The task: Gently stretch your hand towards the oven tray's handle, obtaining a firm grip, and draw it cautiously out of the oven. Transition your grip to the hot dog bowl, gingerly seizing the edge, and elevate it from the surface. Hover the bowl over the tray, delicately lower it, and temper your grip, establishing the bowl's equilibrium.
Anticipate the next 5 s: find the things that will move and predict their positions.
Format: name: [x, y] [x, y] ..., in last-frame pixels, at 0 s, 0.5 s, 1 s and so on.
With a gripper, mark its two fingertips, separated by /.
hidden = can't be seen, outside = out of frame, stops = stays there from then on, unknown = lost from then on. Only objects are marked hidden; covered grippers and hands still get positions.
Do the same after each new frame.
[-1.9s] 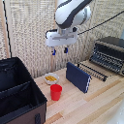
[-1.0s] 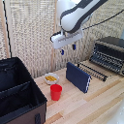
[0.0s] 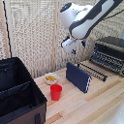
gripper: [84, 46]/[75, 52] [88, 44]/[80, 52] [94, 42]/[87, 51] [100, 41]/[94, 50] [103, 46]/[97, 55] [103, 46]/[97, 53] [105, 49]/[98, 57] [105, 52]/[99, 59] [106, 54]/[101, 61] [107, 55]/[103, 60] [106, 56]/[105, 57]

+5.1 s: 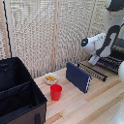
metal oven tray: [112, 55] [110, 56] [106, 57] stops
gripper: [105, 57]/[105, 57] [101, 59]/[100, 59] [96, 61]/[96, 61] [96, 61]/[95, 63] [93, 55]/[89, 61] [91, 47]/[85, 55] [89, 42]/[82, 49] [87, 38]/[79, 46] [83, 36]/[74, 43] [75, 39]/[66, 46] [68, 48]/[59, 54]

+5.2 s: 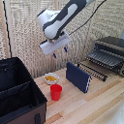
white bowl with food: [52, 79] [52, 79] [52, 79] [52, 79] [52, 79] [52, 78] [52, 77] [52, 76] [52, 76] [51, 75] [50, 68]
dark blue notebook: [78, 77] [78, 77] [78, 77] [78, 77] [78, 77] [79, 77] [82, 78] [85, 80] [87, 81] stops
gripper: [66, 52]/[56, 57] [60, 59]/[50, 63] [63, 64]/[53, 68] [64, 68]/[54, 71] [64, 71]/[54, 74] [64, 73]/[55, 77] [63, 75]/[58, 77] [60, 74]/[59, 74] [59, 72]/[58, 72] [57, 69]/[57, 69] [55, 64]/[55, 64]

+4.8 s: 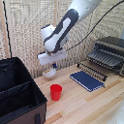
white bowl with food: [50, 73] [51, 60] [52, 48] [53, 41] [68, 36] [80, 36] [91, 37] [98, 42] [101, 48] [102, 52] [103, 55]
gripper: [56, 67]/[55, 68] [56, 55]/[56, 55] [59, 41]/[58, 41] [61, 35]/[61, 35] [76, 30]/[75, 30] [89, 30]/[88, 30] [101, 32]/[100, 32] [110, 38]/[110, 38] [110, 47]/[110, 47] [112, 52]/[111, 52] [114, 53]/[113, 53]

